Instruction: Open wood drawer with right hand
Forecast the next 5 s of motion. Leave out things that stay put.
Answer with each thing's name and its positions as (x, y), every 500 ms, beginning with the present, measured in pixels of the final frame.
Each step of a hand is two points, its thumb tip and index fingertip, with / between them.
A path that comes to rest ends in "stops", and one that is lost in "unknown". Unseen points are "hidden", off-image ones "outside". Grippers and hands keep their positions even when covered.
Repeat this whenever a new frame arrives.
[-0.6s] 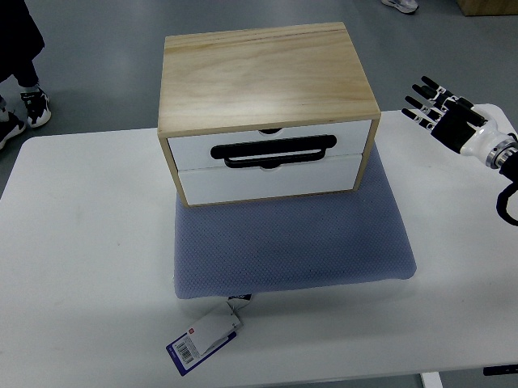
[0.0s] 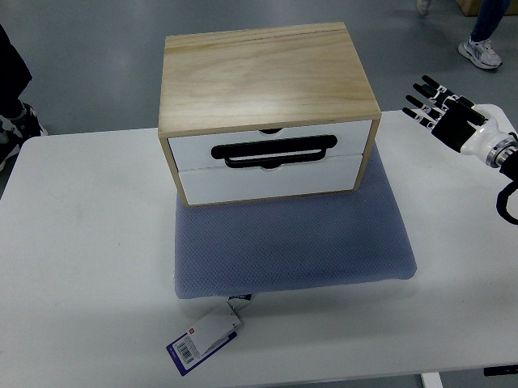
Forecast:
black and white robot hand: (447, 102)/(423, 77) outside outside outside (437, 102)/(401, 25) (351, 194)/(289, 125) (319, 189)/(262, 132) (314, 190)/(263, 135) (315, 194)/(269, 140) (316, 202)/(275, 148) (314, 216)/(268, 161)

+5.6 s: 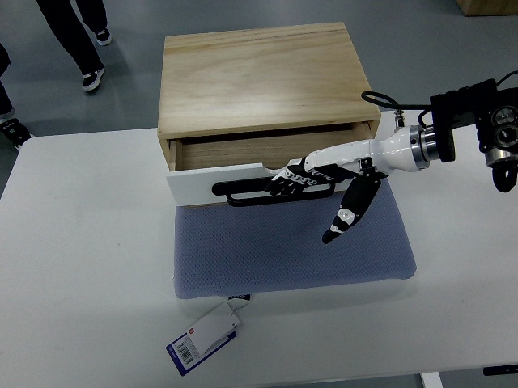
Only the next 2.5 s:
white-fronted wooden drawer with black handle: (274, 165) (277, 171) (279, 176) stops
black and white robot hand: (324, 242)/(265, 189) (330, 257)/(268, 203) (335, 267)/(270, 213) (347, 246)/(277, 191) (377, 122)/(319, 54) (440, 73)/(413, 35)

